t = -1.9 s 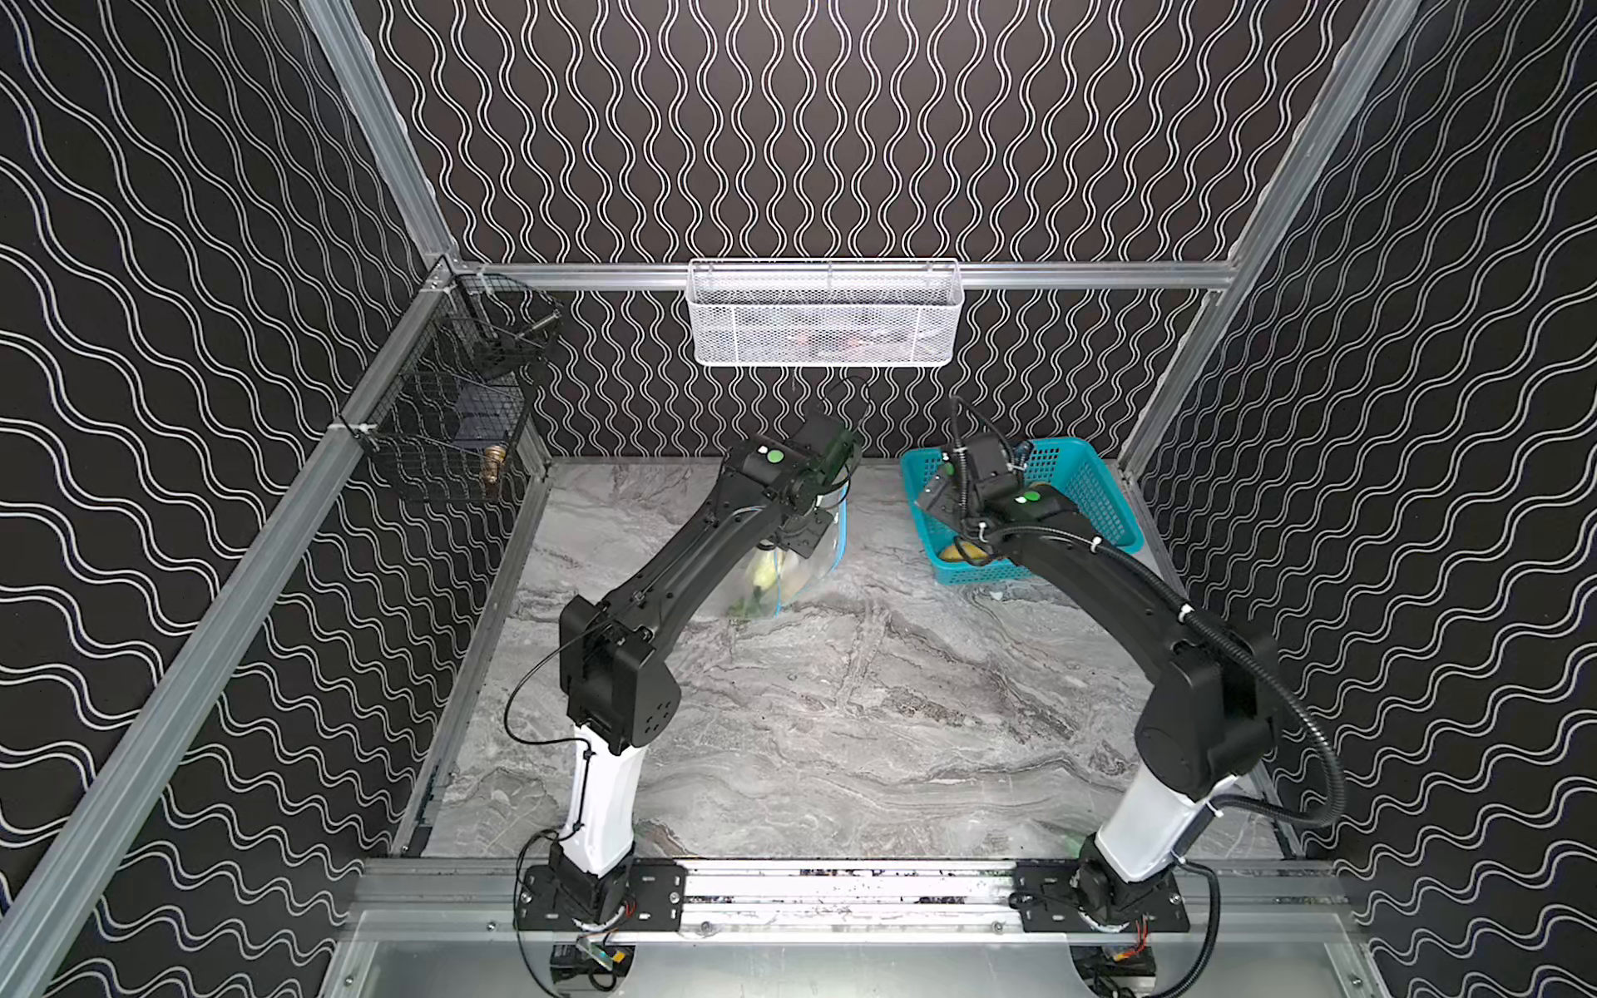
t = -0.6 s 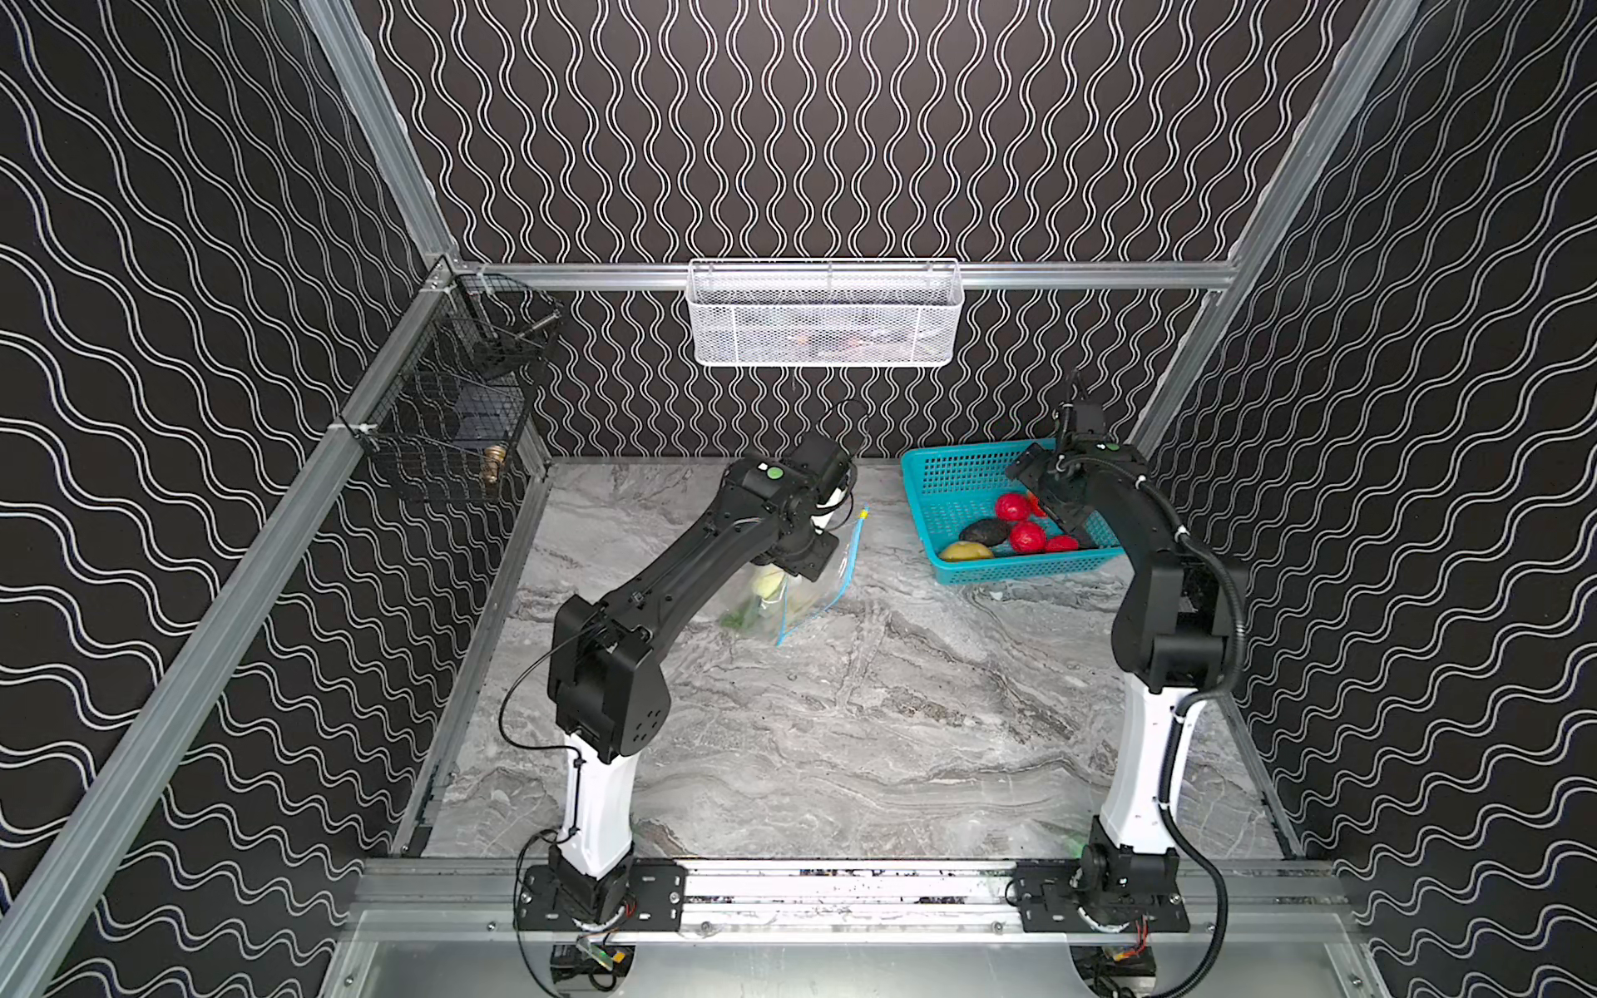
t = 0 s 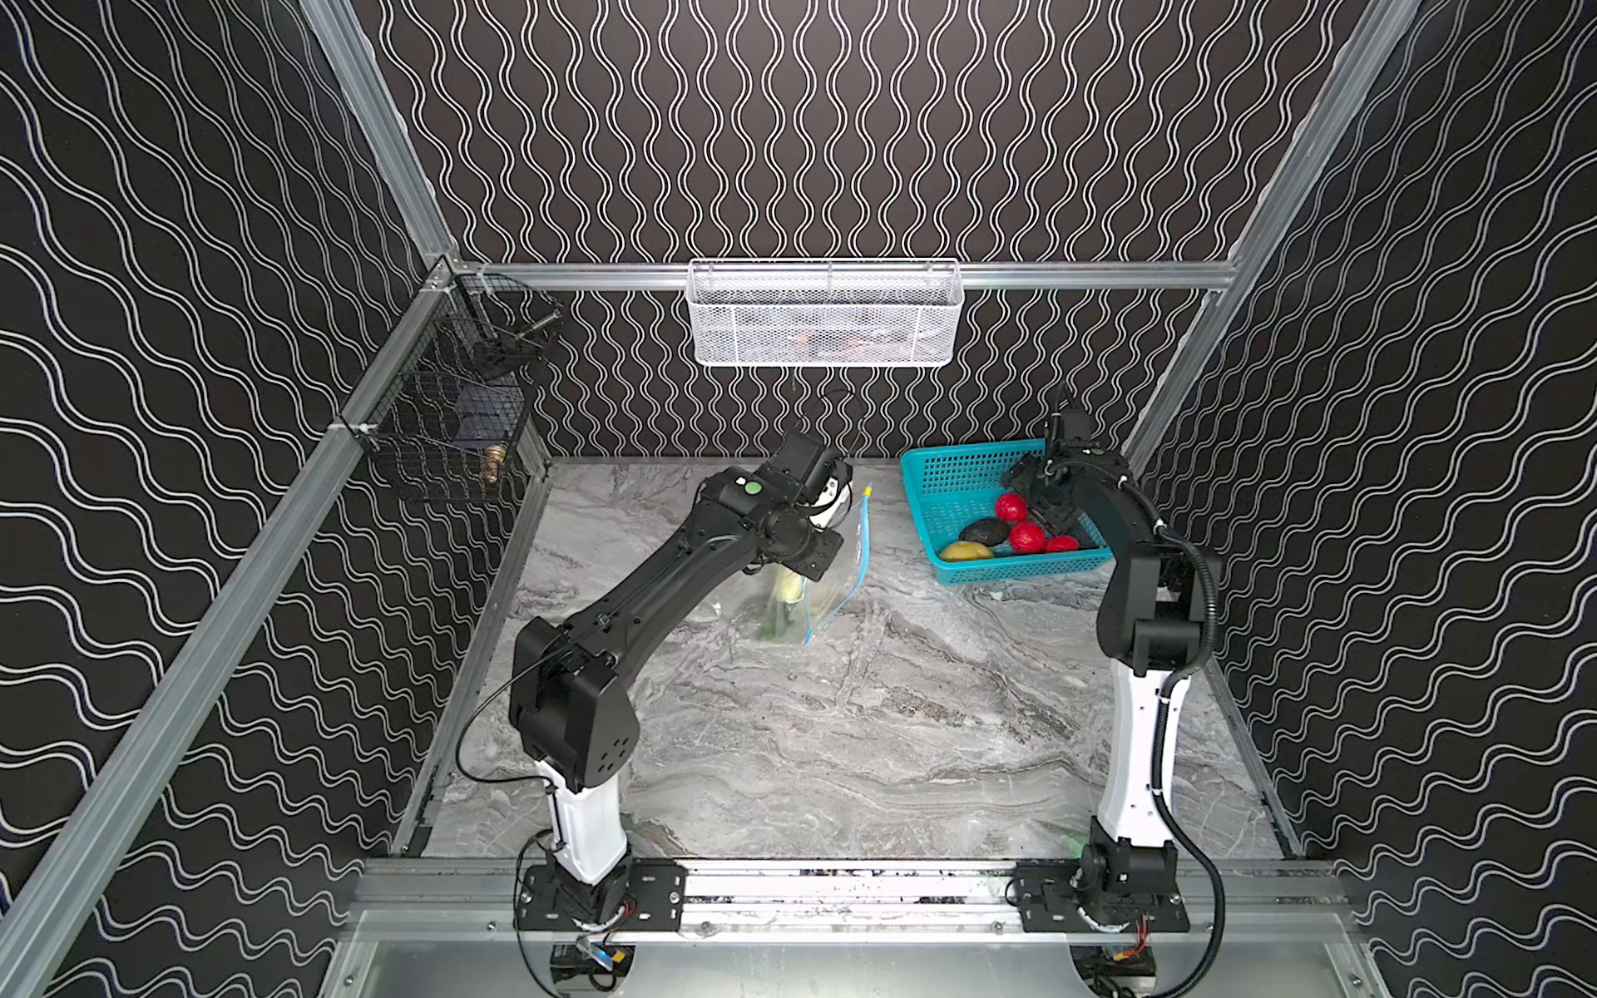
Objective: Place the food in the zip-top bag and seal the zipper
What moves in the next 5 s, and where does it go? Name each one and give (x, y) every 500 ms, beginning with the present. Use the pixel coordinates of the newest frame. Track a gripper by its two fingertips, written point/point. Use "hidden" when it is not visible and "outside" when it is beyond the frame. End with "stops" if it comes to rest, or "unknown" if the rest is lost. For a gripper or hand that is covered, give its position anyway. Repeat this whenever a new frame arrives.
round red apple: (1011, 506) (1011, 506) (1011, 509) (1012, 506) (1012, 500) (1007, 492) (1002, 494) (990, 478) (971, 465) (939, 462) (910, 463)
robot's right gripper: (1007, 482)/(1041, 515) (1003, 483)/(1032, 513) (999, 492)/(1021, 516) (1001, 492)/(1019, 512) (1003, 481)/(1019, 503) (1000, 473)/(1014, 496) (998, 474)/(1008, 498) (998, 456)/(1006, 479) (963, 453)/(971, 475) (936, 444)/(944, 462) (901, 450)/(910, 466)

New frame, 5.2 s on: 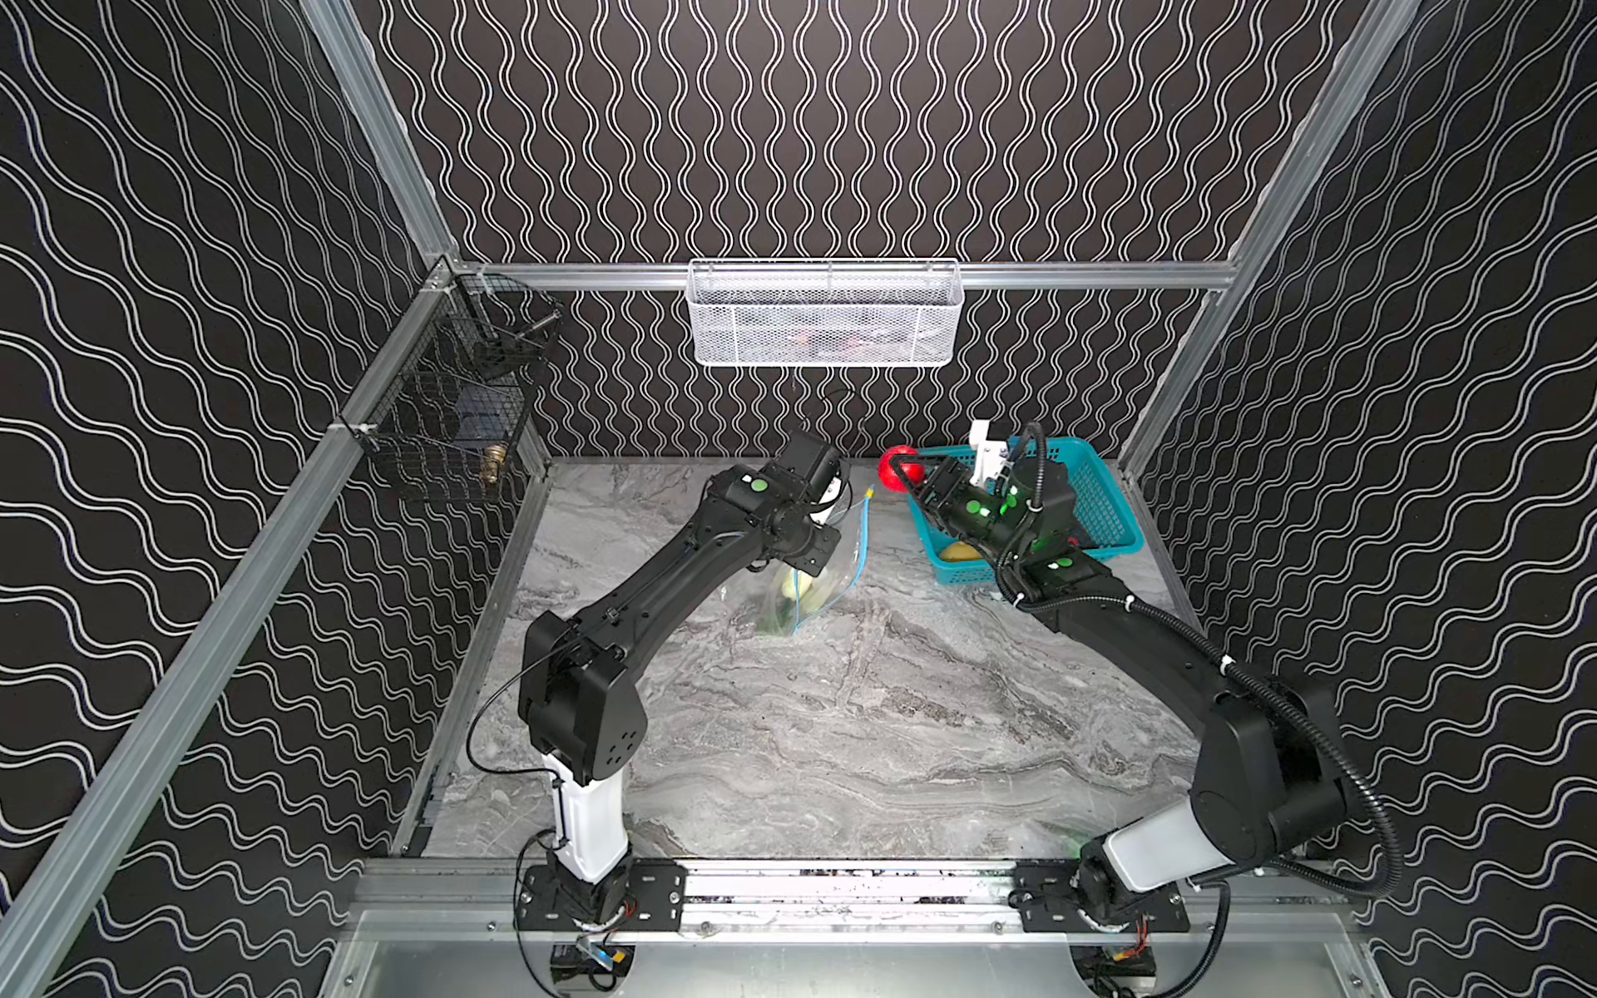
clear zip-top bag with blue zipper: (814, 561) (811, 564) (808, 564) (808, 562) (807, 559) (806, 553) (806, 544) (801, 529) (798, 509) (790, 520) (769, 516)
round red apple: (898, 469) (866, 492) (863, 516) (852, 538) (846, 544) (805, 575) (782, 594) (774, 579) (769, 556) (773, 569) (746, 568)
green and white cabbage: (789, 596) (786, 596) (783, 596) (785, 592) (785, 589) (783, 583) (785, 571) (783, 556) (779, 536) (783, 551) (759, 548)
robot's left gripper: (808, 548)/(808, 548) (809, 552)/(810, 552) (814, 554)/(814, 555) (815, 549)/(815, 549) (814, 545)/(814, 545) (808, 535)/(808, 535) (801, 531)/(801, 531) (782, 500)/(782, 500) (776, 461)/(776, 461) (767, 474)/(768, 474) (749, 462)/(749, 462)
robot's right gripper: (889, 457)/(898, 472) (858, 481)/(868, 495) (854, 506)/(866, 520) (844, 528)/(857, 543) (828, 534)/(841, 548) (813, 523)/(835, 542) (821, 520)/(844, 538) (835, 530)/(862, 551) (846, 529)/(877, 550) (852, 543)/(882, 567) (839, 511)/(869, 536)

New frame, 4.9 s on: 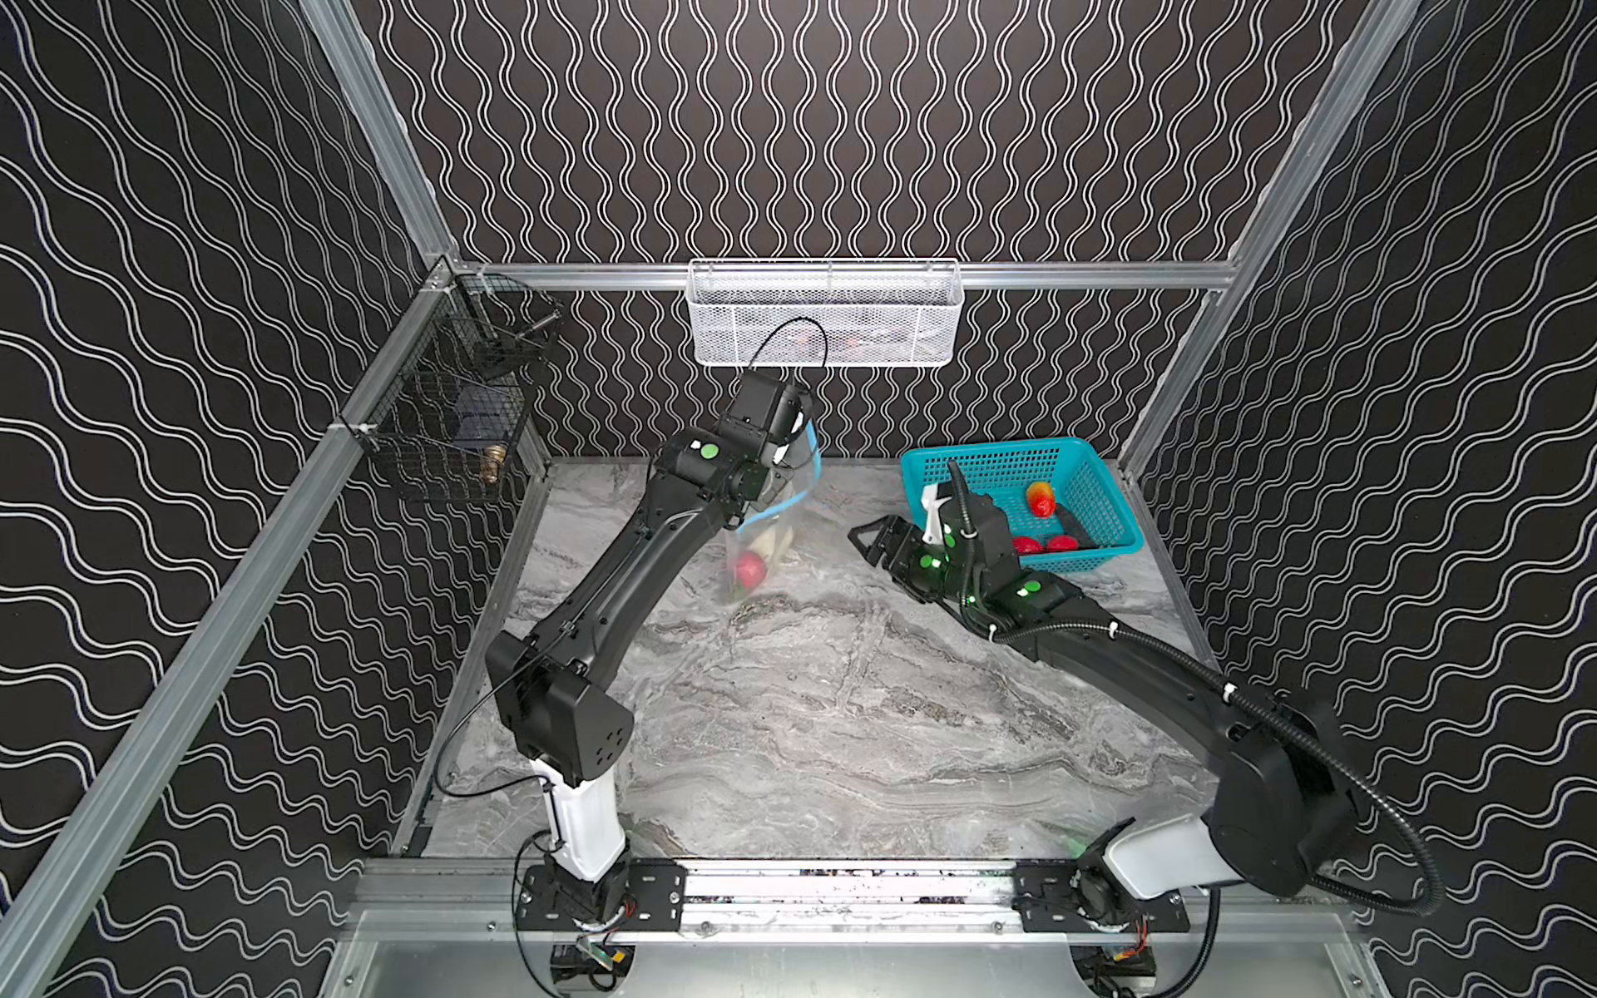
robot's left gripper: (744, 459)/(744, 459) (757, 474)/(757, 474) (760, 498)/(760, 498) (775, 500)/(775, 500) (784, 506)/(784, 506) stops
robot's right gripper: (847, 529)/(877, 554) (808, 499)/(837, 523) (824, 533)/(852, 555) (833, 531)/(864, 553) (886, 473)/(918, 500) (949, 469)/(986, 502) (978, 453)/(1021, 488) (1001, 471)/(1046, 503) (1010, 467)/(1059, 490) (1020, 481)/(1071, 500) (1020, 487)/(1069, 507)

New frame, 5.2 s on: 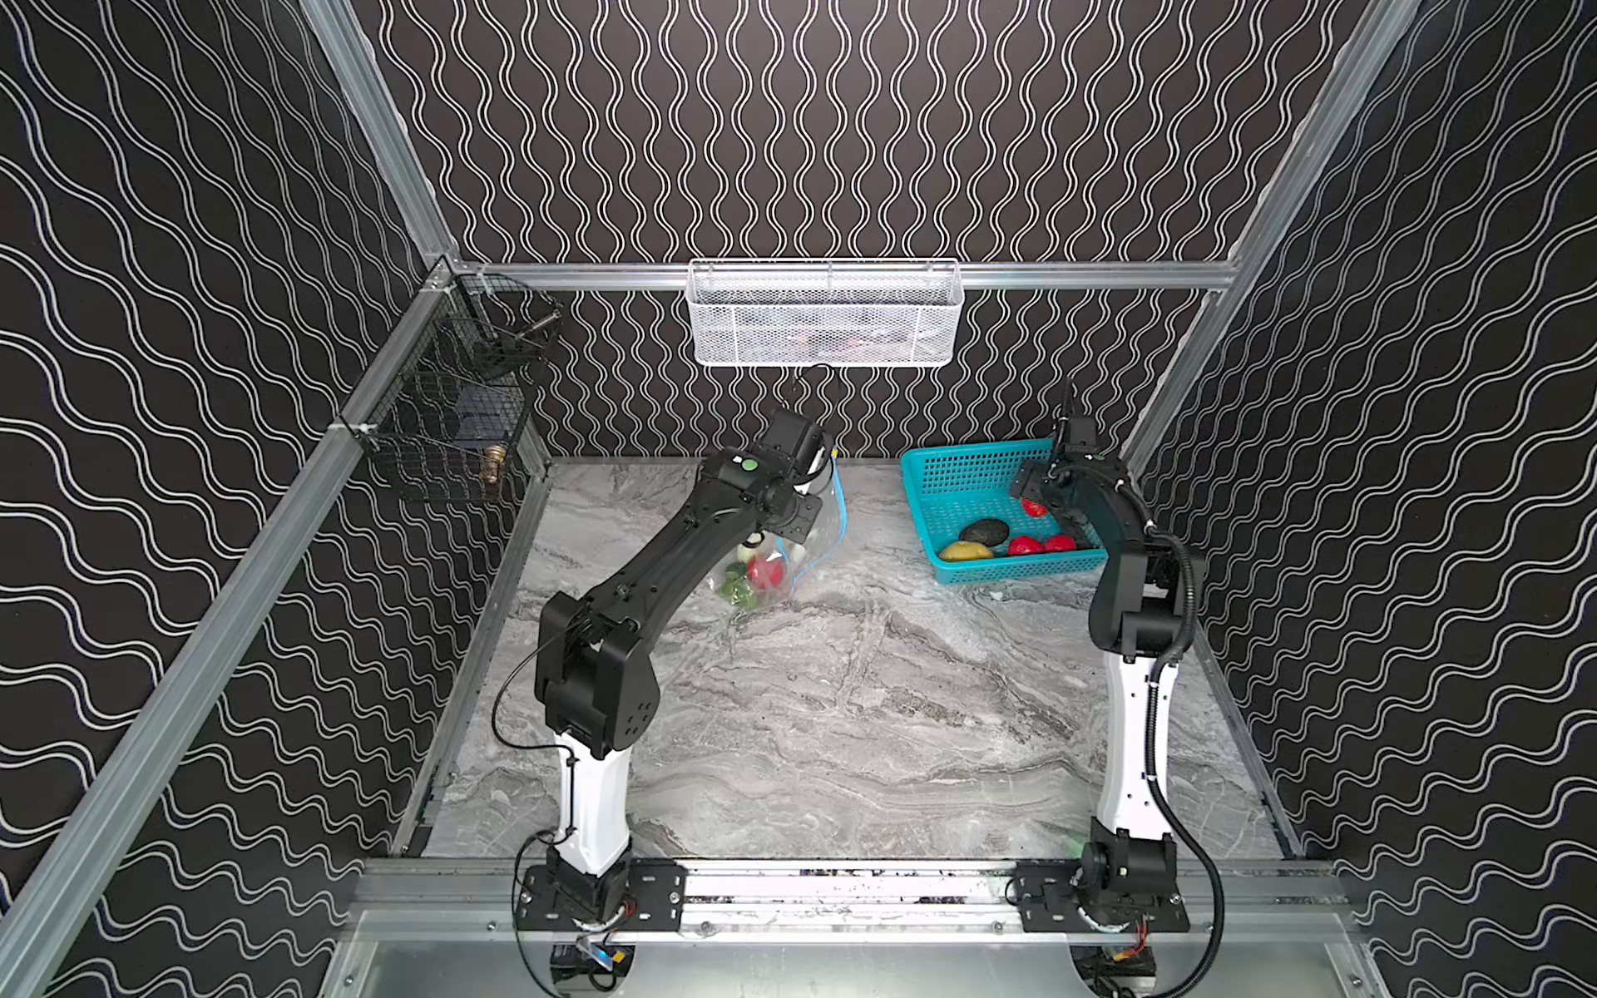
red and yellow mango: (1035, 501) (1033, 501) (1031, 501) (1031, 504) (1028, 504) (1033, 494) (1031, 504) (1029, 515) (1017, 516) (976, 502) (962, 508)
robot's right gripper: (1019, 484)/(1066, 503) (1018, 479)/(1057, 495) (1014, 483)/(1051, 496) (1016, 488)/(1044, 495) (1015, 489)/(1034, 495) (1022, 475)/(1041, 484) (1030, 473)/(1046, 486) (1023, 484)/(1035, 501) (1004, 490)/(1014, 507) (967, 479)/(978, 495) (954, 486)/(965, 502)

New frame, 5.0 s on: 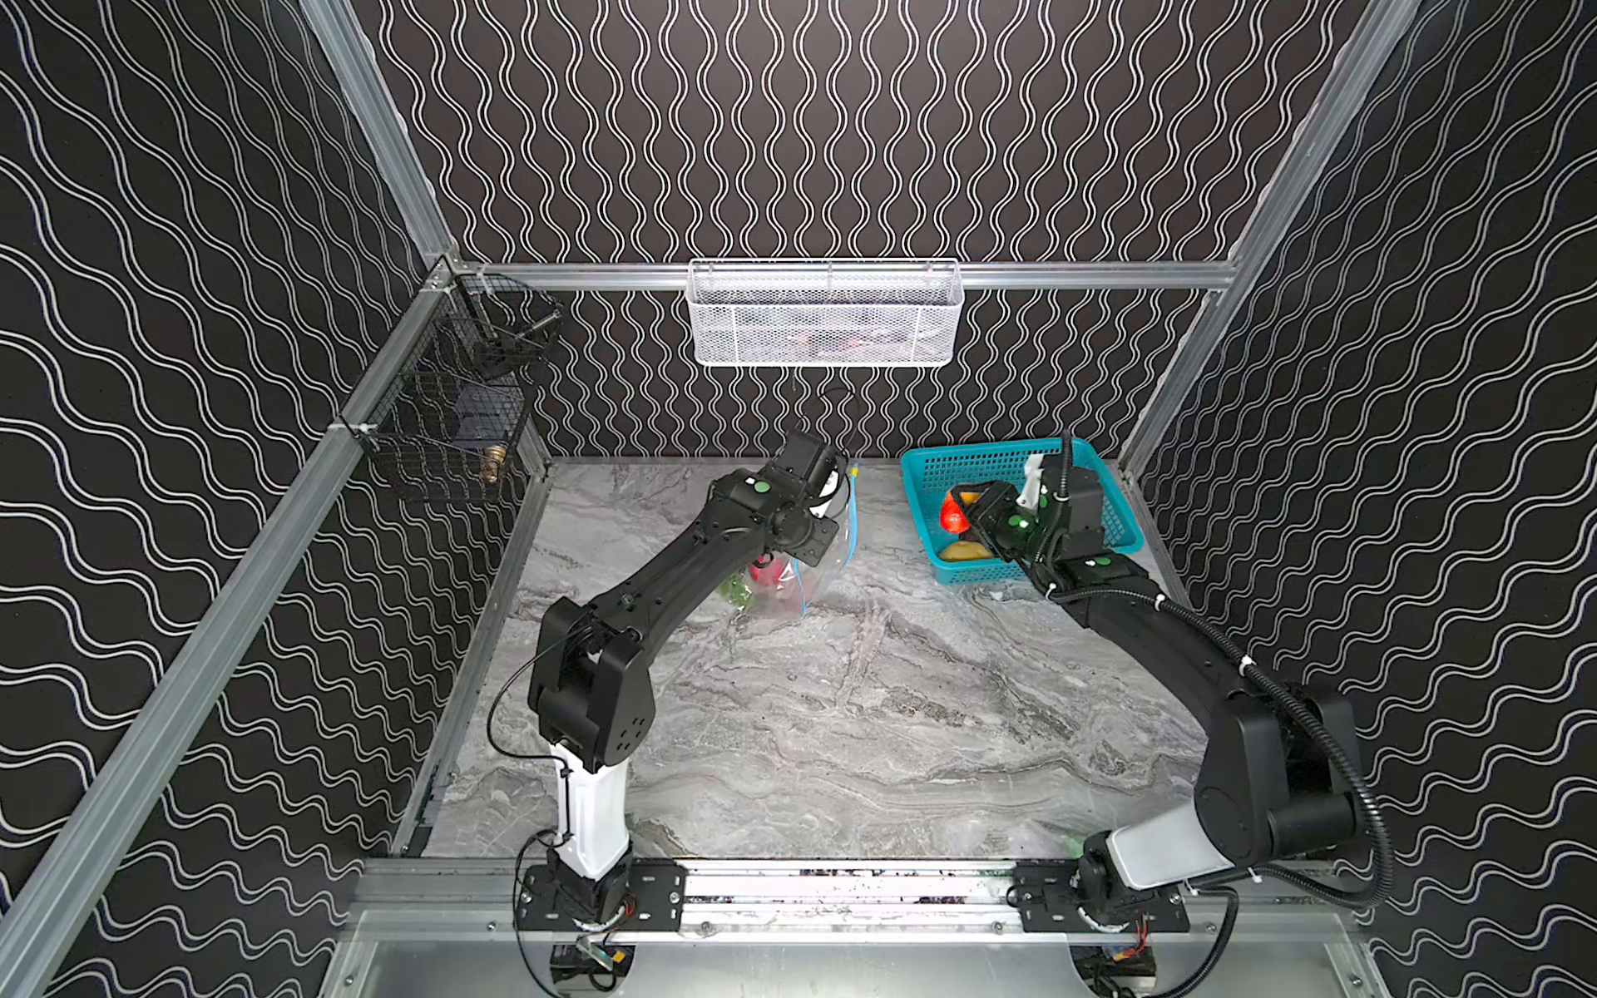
red and yellow mango: (961, 509) (921, 504) (883, 517) (860, 528) (840, 538) (833, 538) (786, 562) (774, 574) stops
robot's right gripper: (951, 487)/(962, 503) (914, 480)/(925, 495) (874, 492)/(886, 506) (837, 508)/(850, 521) (820, 514)/(833, 526) (810, 509)/(832, 529) (822, 499)/(849, 521) (862, 478)/(896, 502) (918, 450)/(967, 482) (952, 457)/(1002, 489) (954, 491)/(1006, 517)

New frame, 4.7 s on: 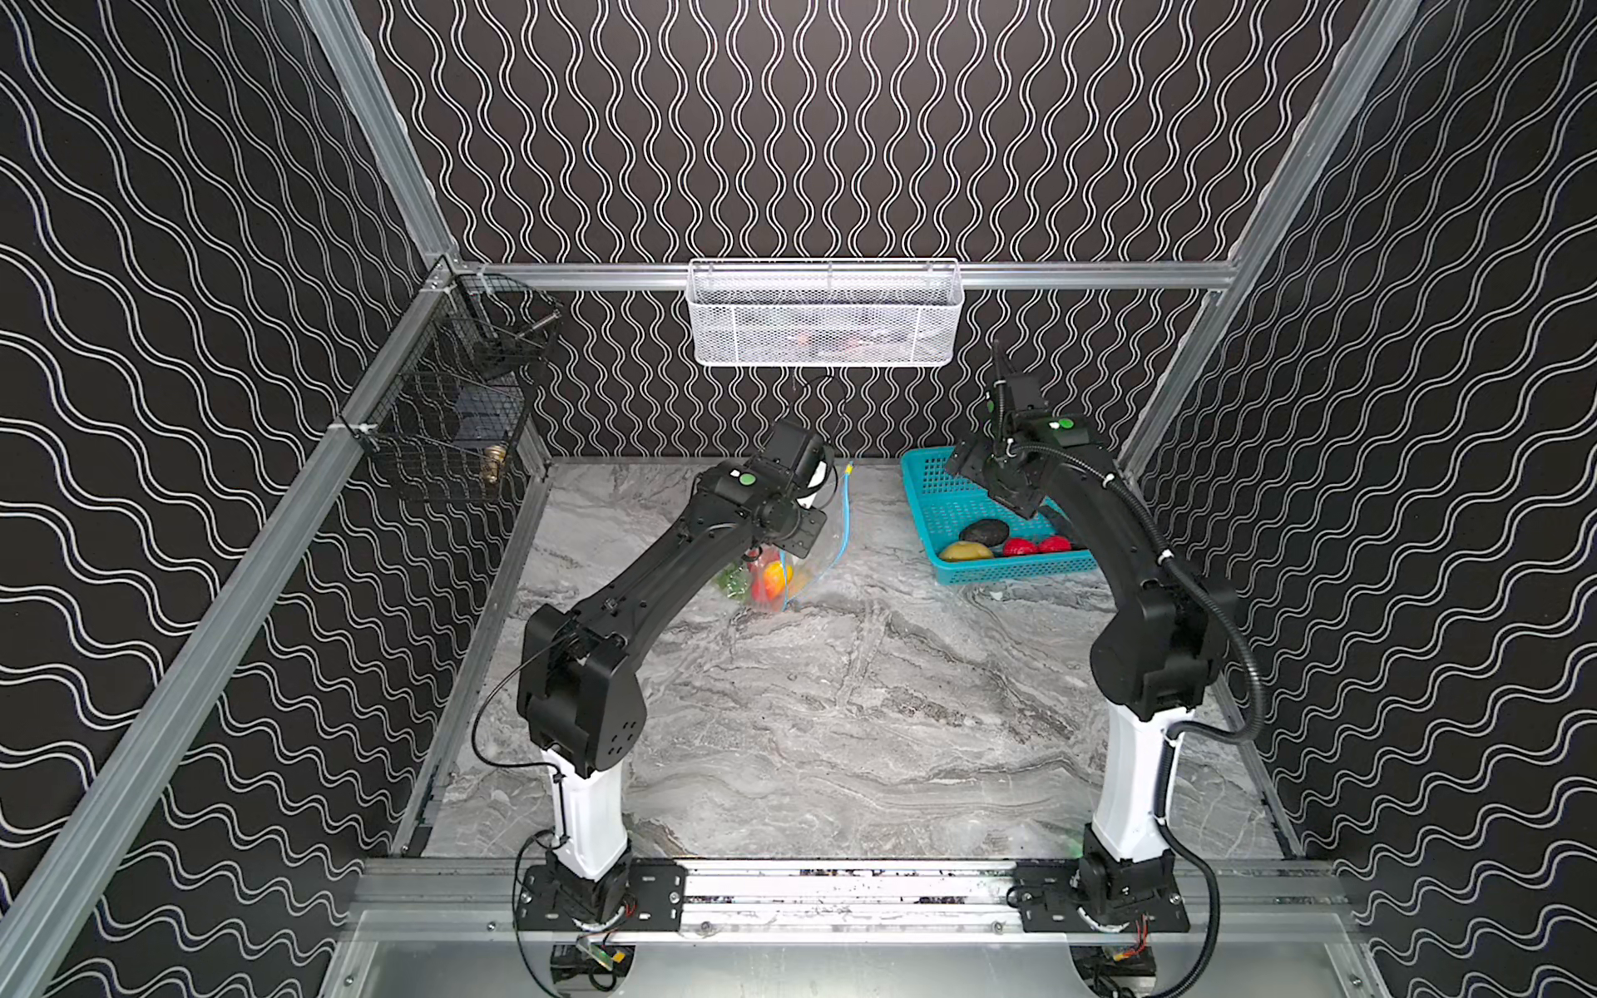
teal plastic basket: (1021, 506) (1021, 506) (1021, 513) (1017, 531) (1006, 549) stops
yellow potato: (966, 551) (966, 551) (968, 560) (969, 582) (953, 603) (954, 604) (955, 604) (944, 603) stops
dark avocado: (983, 531) (983, 531) (984, 539) (984, 560) (974, 580) (974, 580) (975, 581) (967, 576) stops
small red vegetable: (1018, 546) (1018, 548) (1024, 556) (1032, 574) (1015, 597) (1008, 599) (1006, 599) stops
small red vegetable: (1053, 544) (1053, 544) (1057, 551) (1063, 569) (1055, 589) stops
long dark eggplant: (1063, 526) hidden hidden hidden hidden hidden hidden hidden (1043, 561) hidden hidden
robot's right gripper: (955, 465)/(1006, 495) (954, 500)/(1006, 525) (947, 523)/(996, 548) (941, 544)/(990, 572) (923, 564)/(973, 593) (927, 562)/(982, 584) (917, 574)/(972, 592) (909, 579)/(961, 599) (913, 559)/(963, 580) (914, 583)/(965, 599) (912, 601)/(949, 615)

